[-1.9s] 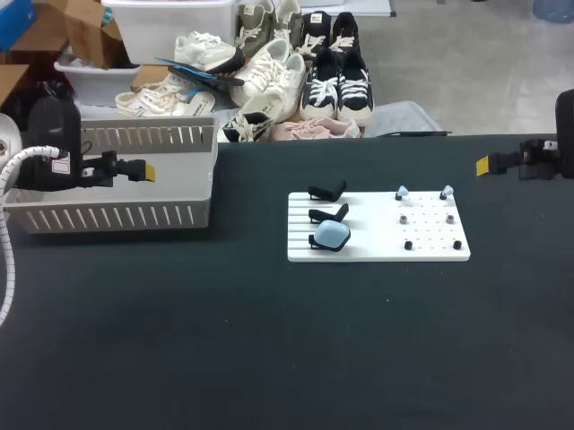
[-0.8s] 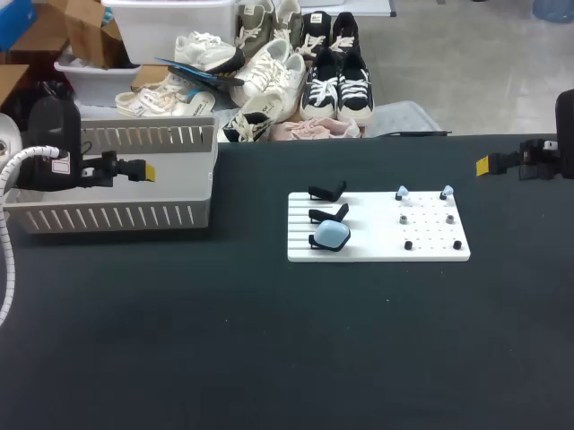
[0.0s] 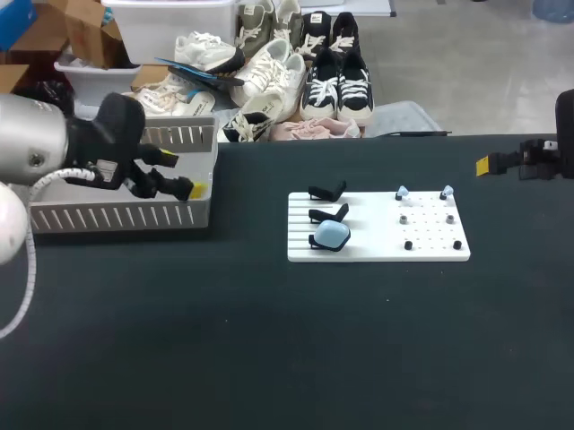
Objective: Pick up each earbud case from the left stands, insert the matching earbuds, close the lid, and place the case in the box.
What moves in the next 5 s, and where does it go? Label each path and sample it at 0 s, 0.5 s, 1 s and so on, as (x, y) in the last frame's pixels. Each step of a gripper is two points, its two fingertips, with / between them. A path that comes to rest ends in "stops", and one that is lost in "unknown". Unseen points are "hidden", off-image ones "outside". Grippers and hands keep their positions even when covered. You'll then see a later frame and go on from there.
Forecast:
robot's left gripper: (173, 162)/(201, 189) (217, 160)/(224, 201) (247, 172)/(249, 212) (280, 188)/(281, 229) (299, 198)/(304, 236) (309, 211)/(315, 249) (320, 218)/(326, 255) (325, 222)/(332, 258) (325, 221)/(331, 254) stops

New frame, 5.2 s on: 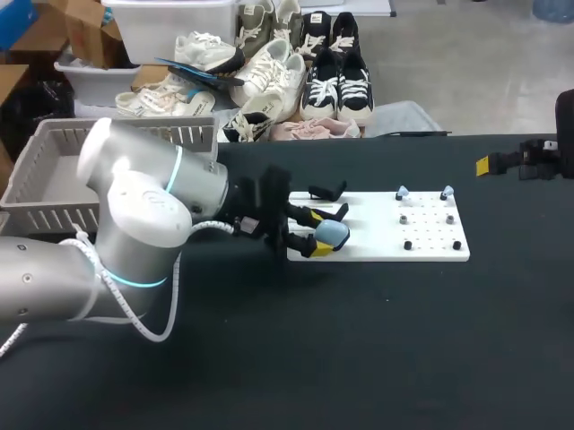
light blue earbud case: (331, 234) (331, 234) (331, 234) (331, 234) (331, 234) (331, 234) (331, 231) (331, 223) (342, 205) (362, 188) (378, 184)
robot's left gripper: (324, 226)/(328, 250) (325, 226)/(328, 248) (324, 228)/(328, 247) (326, 229)/(329, 246) (326, 229)/(329, 245) (327, 232)/(329, 244) (327, 232)/(329, 243) (325, 225)/(327, 235) (335, 208)/(338, 218) (356, 186)/(360, 196) (371, 185)/(375, 196)
robot's right gripper: (480, 170)/(519, 173) (480, 170)/(519, 173) (480, 170)/(519, 173) (480, 170)/(519, 173) (480, 170)/(519, 173) (480, 170)/(519, 173) (480, 170)/(519, 173) (480, 170)/(519, 173) (480, 170)/(519, 173) (468, 179)/(506, 179) (430, 190)/(466, 187)

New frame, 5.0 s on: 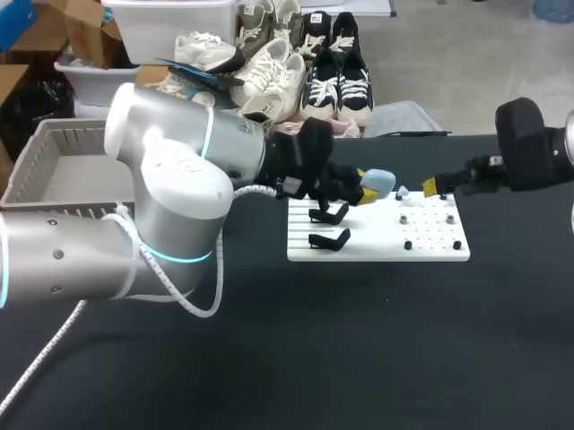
light blue earbud case: (378, 184) (390, 180) (394, 186) (393, 190) (382, 189) (372, 194) stops
robot's left gripper: (371, 185)/(375, 196) (385, 180)/(388, 191) (389, 186)/(392, 198) (388, 194)/(390, 205) (379, 190)/(381, 202) (371, 197)/(373, 210) stops
robot's right gripper: (430, 190)/(466, 187) (407, 197)/(440, 195) (406, 194)/(437, 192) (412, 187)/(443, 185) (438, 179)/(473, 176) (454, 177)/(494, 174) (456, 173)/(498, 170) (455, 173)/(499, 169) (469, 173)/(513, 163) (481, 181)/(524, 161) (476, 192)/(512, 168)

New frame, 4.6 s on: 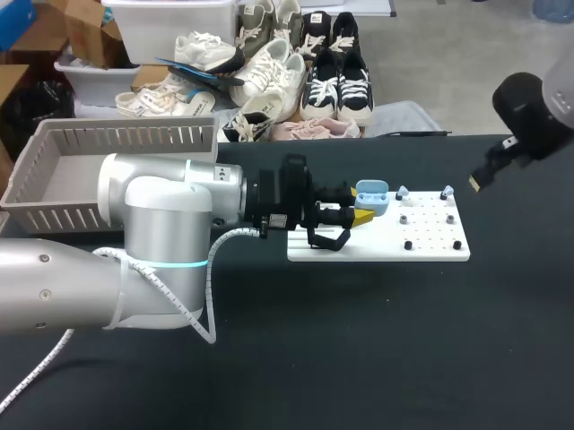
robot's right gripper: (478, 183)/(519, 161) (474, 193)/(508, 168) (450, 192)/(483, 167) (437, 200)/(471, 176) (438, 204)/(470, 181) (445, 197)/(463, 185) (446, 199)/(462, 188) (443, 198)/(458, 189) (443, 196)/(455, 189) stops

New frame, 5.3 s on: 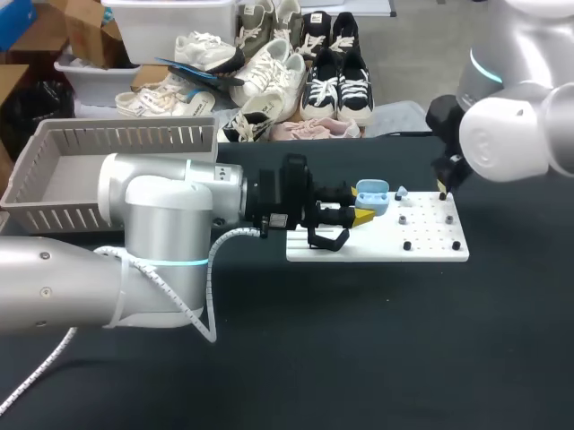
light blue earbud: hidden hidden hidden hidden (474, 188) (467, 186) (447, 185) (422, 186) (400, 187) (392, 188) (384, 189)
robot's right gripper: (446, 189)/(451, 186) (451, 179)/(456, 176) (451, 180)/(457, 177) (462, 184)/(469, 182) (470, 189)/(479, 189) (465, 184)/(474, 186) (446, 177)/(456, 179) (423, 179)/(433, 181) (398, 186)/(407, 188) (393, 186)/(403, 189) (383, 187)/(392, 190)

